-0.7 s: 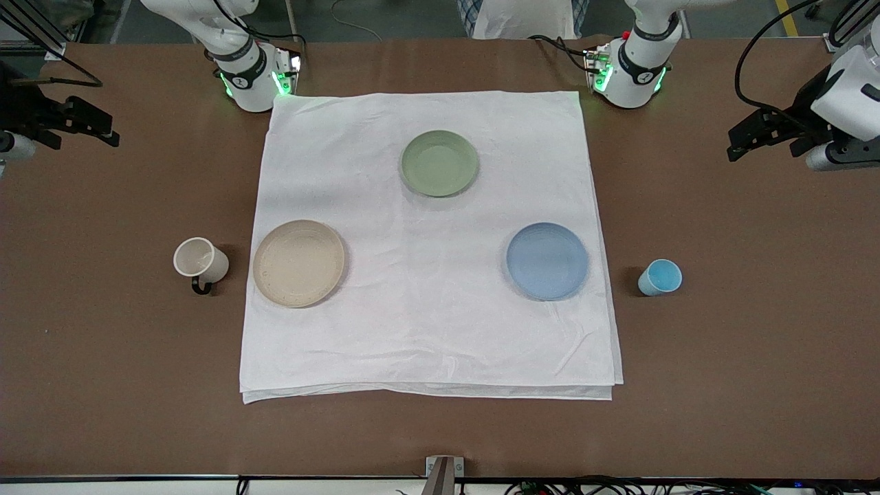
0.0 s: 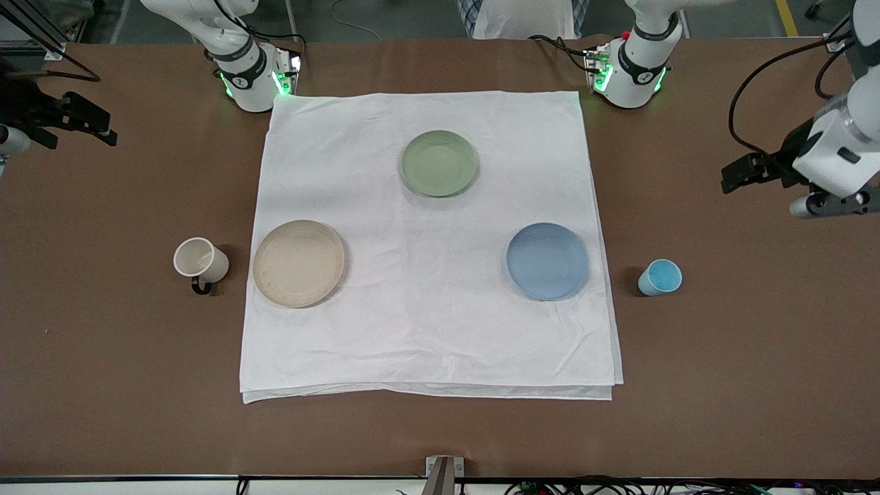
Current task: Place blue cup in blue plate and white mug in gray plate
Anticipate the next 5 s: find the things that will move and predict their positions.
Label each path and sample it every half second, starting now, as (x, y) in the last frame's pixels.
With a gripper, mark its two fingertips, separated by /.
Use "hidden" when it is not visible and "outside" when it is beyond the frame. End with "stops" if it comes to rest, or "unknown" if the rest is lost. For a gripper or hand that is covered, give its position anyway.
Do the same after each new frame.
white mug with black handle: (201, 263) (201, 263) (201, 263) (201, 263) (207, 257) (225, 250) (290, 246) (304, 246) stops
blue cup: (660, 278) (660, 278) (660, 278) (660, 278) (638, 267) (607, 254) (571, 251) (560, 254) stops
robot's left gripper: (725, 188)/(779, 183) (695, 265)/(739, 259) (670, 272)/(707, 266) (659, 276)/(680, 273) (672, 279)/(674, 279) (615, 253)/(616, 252) (579, 247)/(580, 246) (566, 254)/(573, 251) (592, 269)/(627, 257) (692, 238)/(744, 230) (719, 177)/(776, 173)
robot's right gripper: (59, 144)/(114, 141) (70, 203)/(122, 201) (141, 272)/(182, 274) (180, 280)/(211, 282) (196, 280)/(204, 281) (213, 272)/(220, 273) (295, 260)/(302, 262) (274, 264)/(293, 269) (119, 243)/(165, 243) (68, 227)/(119, 227) (71, 208)/(123, 207)

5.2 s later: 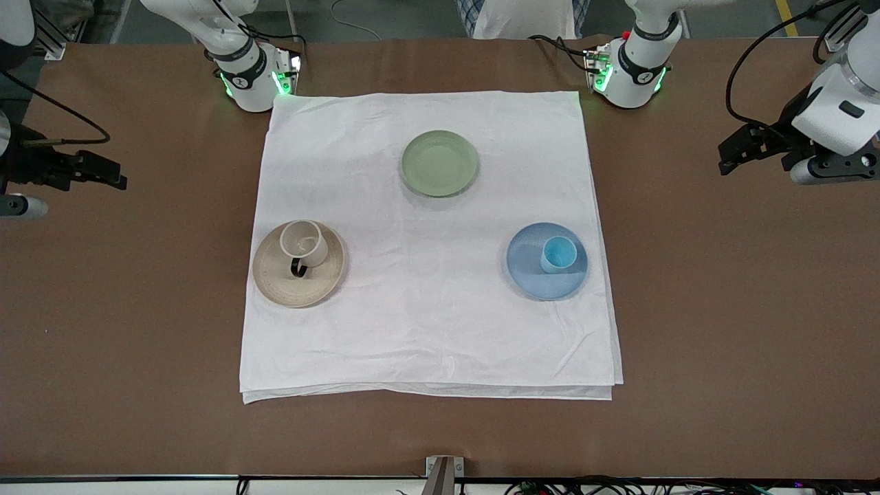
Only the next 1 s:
robot's right gripper: (72, 186)/(124, 184) (66, 152)/(120, 149) (62, 152)/(117, 149)

